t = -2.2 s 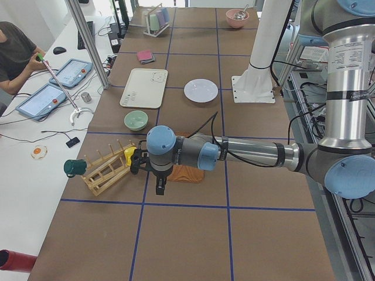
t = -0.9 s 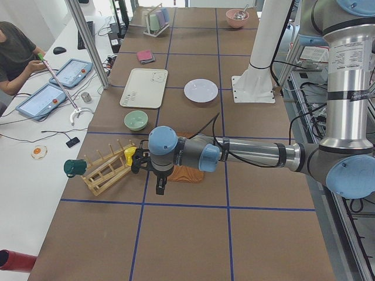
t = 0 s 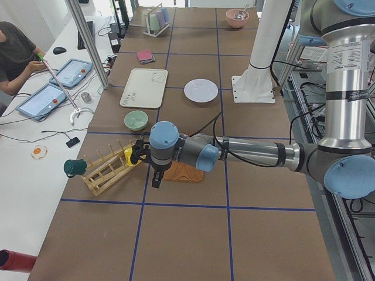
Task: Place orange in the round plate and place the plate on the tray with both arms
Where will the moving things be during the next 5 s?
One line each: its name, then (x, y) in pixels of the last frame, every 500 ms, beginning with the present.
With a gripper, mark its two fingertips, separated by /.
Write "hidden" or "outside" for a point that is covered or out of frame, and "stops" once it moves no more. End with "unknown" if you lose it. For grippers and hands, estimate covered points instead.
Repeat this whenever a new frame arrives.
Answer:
orange: hidden hidden (178, 152) (178, 152) (178, 152) (178, 152) (178, 151) (178, 150) (182, 118) (187, 93) (191, 91)
robot's left gripper: (157, 183)/(163, 164) (157, 182)/(164, 163) (161, 170)/(169, 153) (167, 162)/(173, 147) (172, 159)/(177, 146) (176, 159)/(182, 146) (178, 161)/(183, 148) (179, 158)/(184, 149) (181, 126)/(183, 117) (193, 92)/(195, 84) (198, 91)/(200, 84)

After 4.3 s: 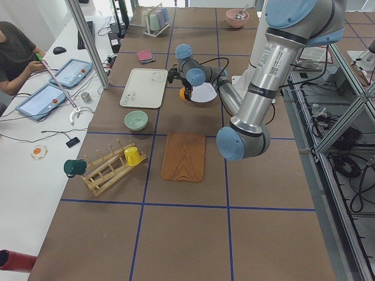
orange: (185, 94) (189, 92) (194, 90) (197, 88) stops
robot's left gripper: (189, 100)/(191, 92) (196, 89)/(198, 82) (200, 93)/(202, 86) (201, 93)/(203, 86) (198, 87)/(201, 77) (191, 86)/(193, 75) (178, 96)/(182, 85) (170, 104)/(176, 94) (166, 111)/(173, 100) (150, 126)/(160, 115) (144, 137)/(155, 125)
robot's right gripper: (176, 7)/(176, 3) (176, 8)/(176, 3) (176, 8)/(176, 4) (176, 9)/(176, 5) (175, 17)/(174, 13) (176, 32)/(176, 30) (183, 48)/(184, 48) (190, 60)/(192, 63) (205, 69)/(207, 72) (213, 74)/(214, 78) (210, 76)/(212, 80)

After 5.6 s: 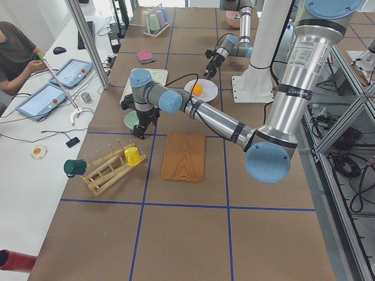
orange: (197, 90) (197, 90) (197, 90) (195, 90) (193, 90) (180, 88) (161, 84) (145, 81) (144, 82) stops
round white plate: (201, 91) (201, 91) (200, 91) (200, 90) (198, 90) (184, 87) (166, 83) (149, 80) (149, 82) stops
robot's left gripper: (143, 139)/(154, 127) (142, 139)/(153, 127) (141, 138)/(153, 126) (141, 138)/(152, 126) (140, 138)/(152, 126) (138, 139)/(150, 126) (133, 146)/(147, 133) stops
robot's right gripper: (206, 77)/(208, 82) (203, 78)/(206, 82) (203, 79)/(205, 83) (203, 81)/(204, 83) (203, 81)/(203, 81) (190, 73)/(190, 73) (172, 69)/(172, 69) (159, 74)/(160, 74) (158, 77)/(159, 77) (158, 75)/(160, 78) (167, 69)/(172, 76)

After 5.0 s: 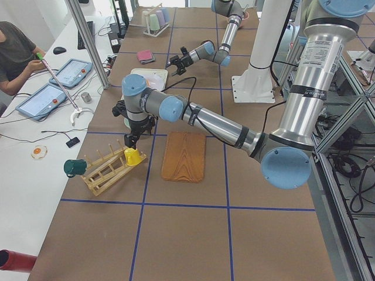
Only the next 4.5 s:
robot's left gripper: (134, 148)/(148, 136) (134, 148)/(148, 135) (136, 149)/(150, 137) (137, 152)/(152, 139) (139, 156)/(154, 143) (139, 166)/(153, 153) (145, 180)/(158, 164) (150, 185)/(161, 168) stops
robot's right gripper: (167, 69)/(172, 76) (170, 66)/(173, 69) (167, 51)/(166, 49) (172, 34)/(169, 30) (178, 19)/(174, 14) (182, 8)/(177, 4) (183, 4)/outside stops

